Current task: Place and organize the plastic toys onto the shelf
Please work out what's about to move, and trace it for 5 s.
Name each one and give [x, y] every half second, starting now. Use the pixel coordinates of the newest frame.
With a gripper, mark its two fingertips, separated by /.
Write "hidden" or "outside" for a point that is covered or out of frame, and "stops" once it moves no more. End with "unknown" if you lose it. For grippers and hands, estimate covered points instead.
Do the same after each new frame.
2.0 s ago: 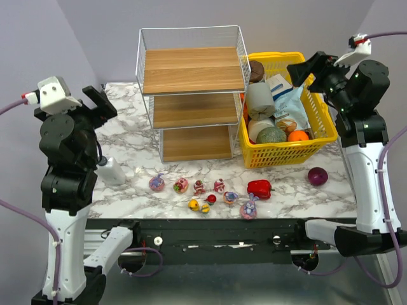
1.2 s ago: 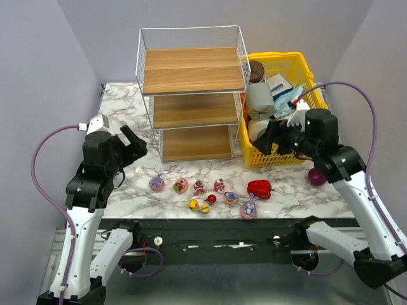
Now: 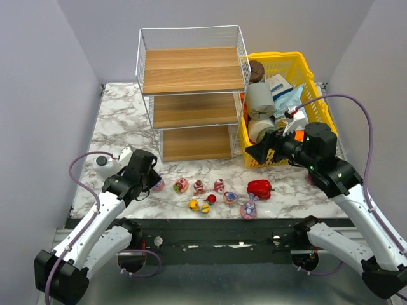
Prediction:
purple bunny on pink cup toy: [157, 183] [157, 183] [163, 177] [171, 170] [191, 166] [212, 163] hidden hidden hidden hidden hidden
robot's left gripper: [153, 180]/[159, 176] [155, 180]/[159, 176] [155, 177]/[156, 177] [167, 168]/[168, 168] [198, 163]/[199, 163] [211, 161]/[212, 161] [215, 159]/[217, 159] [219, 152]/[221, 152] [220, 149]/[222, 149] [221, 147]/[224, 149] [218, 146]/[226, 149]
robot's right gripper: [246, 149]/[262, 143] [247, 148]/[263, 142] [248, 146]/[264, 141] [251, 143]/[268, 141] [261, 140]/[280, 139] [268, 144]/[287, 145] [269, 145]/[288, 147] stops

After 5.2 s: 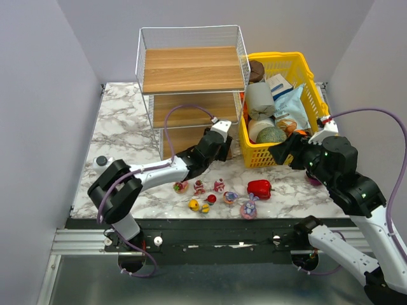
purple bunny in orange cup toy: [230, 198] [230, 198] [230, 198] [230, 198] [230, 198] [230, 198] [230, 198] [230, 198] [231, 198] [234, 192] [209, 175]
robot's left gripper: [215, 142]/[226, 147] [204, 138]/[224, 145] [192, 151]/[213, 155] [193, 162]/[211, 159] [213, 201]/[227, 189] [228, 201]/[235, 194] [225, 199]/[230, 193] [227, 196]/[230, 192] [230, 193]/[230, 193] [232, 188]/[232, 188] [211, 175]/[211, 175]
robot's right gripper: [270, 147]/[289, 150] [269, 147]/[288, 150] [266, 150]/[286, 154] [268, 151]/[288, 156] [271, 157]/[291, 164] [277, 160]/[296, 167] [278, 163]/[297, 169] [278, 164]/[298, 170] [279, 165]/[299, 170] [280, 164]/[300, 169] [282, 161]/[302, 166]

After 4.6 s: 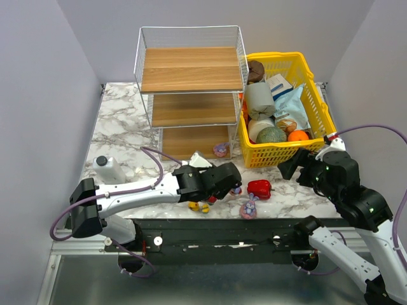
purple bunny in orange cup toy: [235, 189] [203, 171] hidden hidden [195, 156] hidden hidden hidden hidden hidden hidden
robot's left gripper: [233, 185]/[233, 185] [201, 166]/[201, 166] [184, 154]/[184, 154] [191, 155]/[191, 155] [194, 154]/[194, 154] [194, 152]/[194, 152] [194, 149]/[194, 149] [194, 147]/[194, 147] [193, 148]/[194, 145] [193, 148]/[195, 142] [192, 151]/[195, 137]
robot's right gripper: [280, 164]/[300, 169] [282, 161]/[303, 166] [283, 162]/[303, 168] [286, 165]/[306, 171] stops

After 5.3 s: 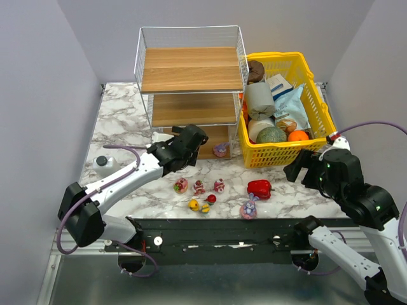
robot's left gripper: [196, 152]/[200, 134] [222, 193]/[235, 178] [241, 205]/[254, 196] [240, 205]/[260, 206] [237, 207]/[255, 211] [244, 206]/[264, 210] [243, 210]/[261, 212] [246, 209]/[260, 211] [244, 201]/[259, 203] [212, 190]/[227, 190] [178, 178]/[191, 173]
robot's right gripper: [286, 168]/[308, 173] [286, 171]/[308, 176] [289, 179]/[311, 181] [287, 183]/[309, 183] [287, 186]/[309, 186] [287, 186]/[309, 187] [288, 187]/[310, 188] [291, 186]/[313, 186] [291, 185]/[313, 185] [290, 182]/[312, 182] [287, 180]/[309, 179]

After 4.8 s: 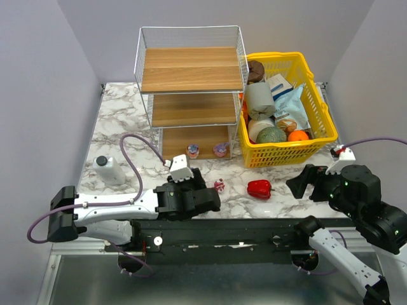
robot's left gripper: [189, 185]/[203, 181] [173, 172]/[185, 166] [172, 168]/[184, 161] [172, 170]/[180, 160] [172, 169]/[179, 158] [172, 162]/[179, 152] [171, 159]/[178, 149] [172, 158]/[179, 148] [175, 157]/[181, 146] [176, 157]/[182, 146] [173, 159]/[178, 148]
robot's right gripper: [288, 181]/[310, 180] [284, 179]/[306, 177] [283, 179]/[305, 177] [282, 181]/[303, 179] stops

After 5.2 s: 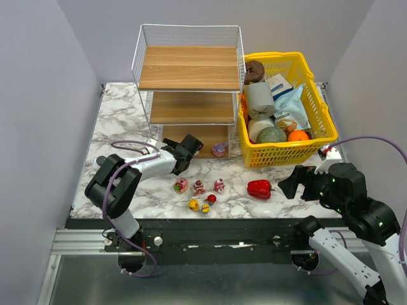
robot's left gripper: [172, 160]/[177, 148] [168, 163]/[176, 147] [169, 160]/[178, 143] [167, 164]/[176, 149] [172, 165]/[174, 162] [178, 163]/[179, 162] [176, 160]/[177, 159] [173, 158]/[174, 157] [169, 155]/[169, 154] [167, 154]/[169, 150] [168, 155]/[171, 150]

